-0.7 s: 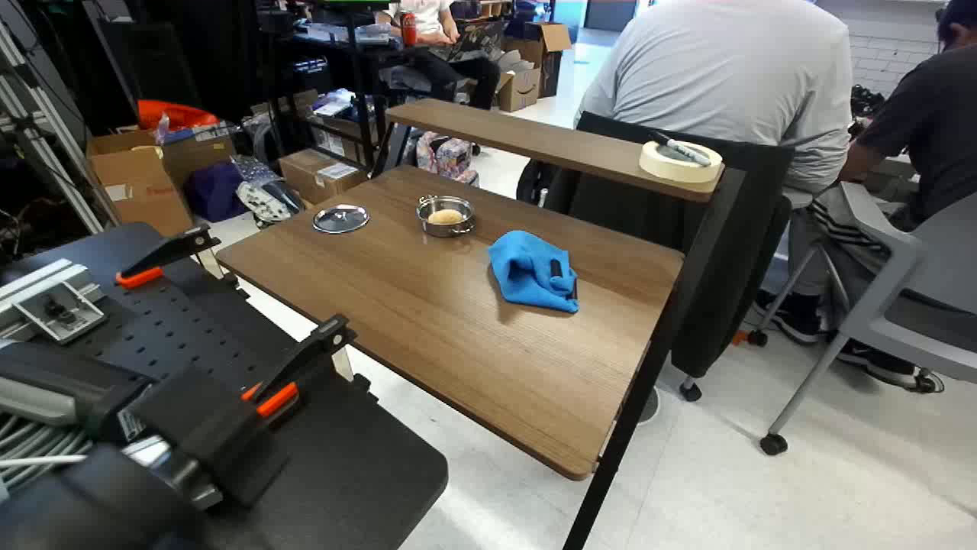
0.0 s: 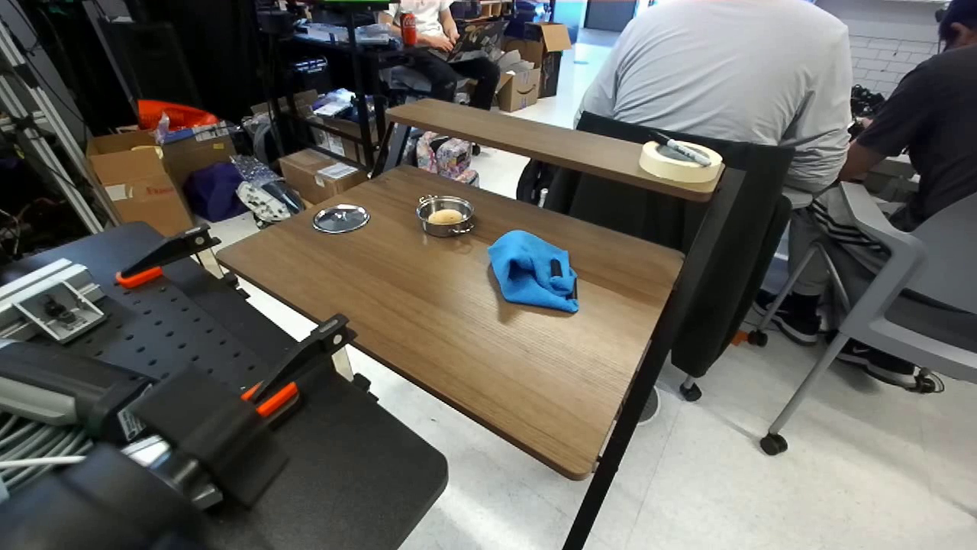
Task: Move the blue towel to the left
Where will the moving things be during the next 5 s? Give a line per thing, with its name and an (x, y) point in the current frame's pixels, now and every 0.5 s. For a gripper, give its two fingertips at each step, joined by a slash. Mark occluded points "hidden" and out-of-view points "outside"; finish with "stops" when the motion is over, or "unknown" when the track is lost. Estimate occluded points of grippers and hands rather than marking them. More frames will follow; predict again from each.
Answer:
gripper: outside outside outside (455, 36)/(431, 26) (523, 148)/(503, 128) (528, 217)/(511, 195) (530, 216)/(512, 194) (535, 258)/(516, 235) (548, 286)/(528, 263) (542, 305)/(521, 279) (535, 317)/(513, 289)

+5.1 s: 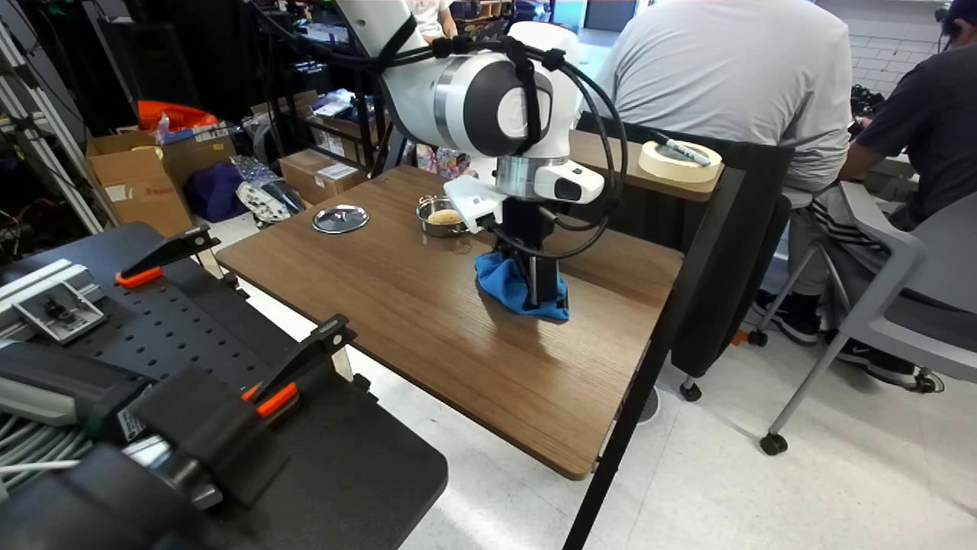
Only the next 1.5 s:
blue towel: (522, 286) (474, 286) (427, 286) (405, 286)
gripper: (531, 319)/(509, 290) (491, 322)/(471, 292) (435, 318)/(416, 291) (410, 313)/(396, 288)

